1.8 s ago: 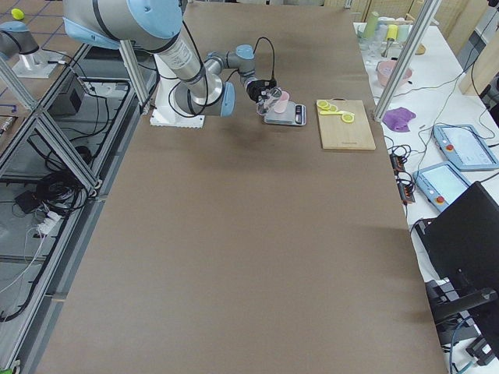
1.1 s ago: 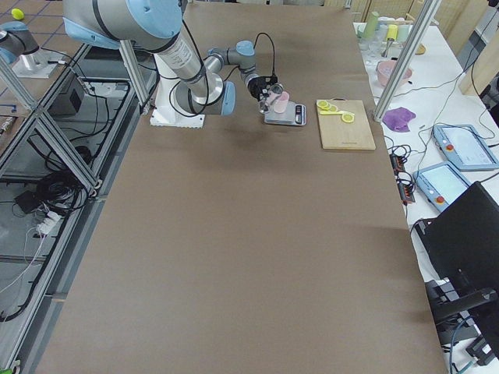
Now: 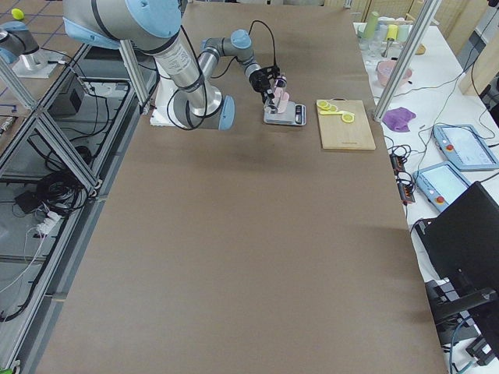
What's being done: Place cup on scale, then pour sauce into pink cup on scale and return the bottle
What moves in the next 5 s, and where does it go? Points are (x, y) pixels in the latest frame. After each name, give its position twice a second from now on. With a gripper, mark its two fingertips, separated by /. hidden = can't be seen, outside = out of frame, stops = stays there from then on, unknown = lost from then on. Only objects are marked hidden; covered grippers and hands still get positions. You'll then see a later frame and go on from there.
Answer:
clear glass sauce bottle with metal spout: (277, 94) (281, 95) (286, 95) (291, 96) (300, 105) (302, 122) (306, 150) (311, 181) (309, 193) (307, 203) (306, 210)
black robot gripper: (271, 104)/(278, 101) (276, 106)/(282, 103) (281, 109)/(287, 105) (287, 111)/(292, 107) (299, 123)/(301, 117) (302, 141)/(304, 135) (305, 169)/(307, 163) (309, 200)/(311, 194) (306, 212)/(308, 205) (302, 221)/(304, 214) (300, 228)/(302, 220)

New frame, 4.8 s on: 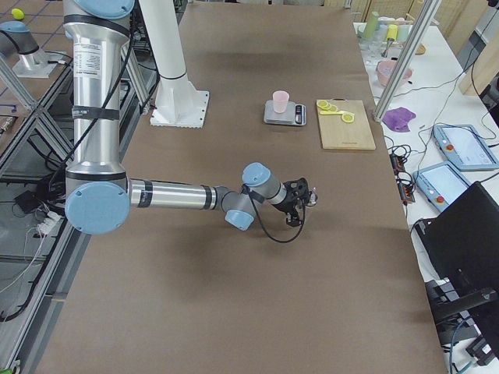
black robot gripper: (300, 227)/(302, 219) (300, 229)/(302, 221) (300, 231)/(302, 223) (300, 231)/(301, 223) (299, 232)/(301, 224) (299, 232)/(301, 223) (299, 233)/(300, 223) (298, 233)/(299, 223) (291, 234)/(293, 225) (284, 235)/(286, 227) (276, 236)/(280, 230)

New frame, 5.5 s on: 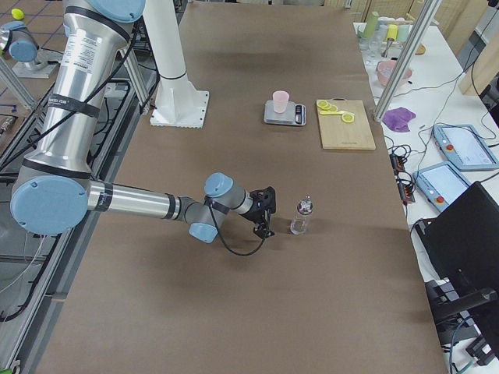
black robot gripper: (270, 238)/(273, 233) (269, 255)/(273, 249) (268, 270)/(272, 263) (265, 282)/(269, 276) (264, 290)/(269, 283) (276, 276)/(280, 269) (287, 261)/(290, 254) (286, 257)/(289, 251) (275, 266)/(277, 260) (273, 269)/(275, 262) (271, 270)/(273, 264)

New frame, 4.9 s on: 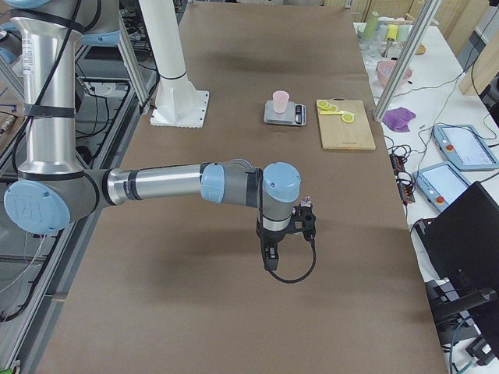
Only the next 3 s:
black robot gripper: (271, 270)/(273, 264) (272, 269)/(274, 264) (273, 267)/(275, 262) (276, 263)/(278, 258) (278, 260)/(280, 255) stops

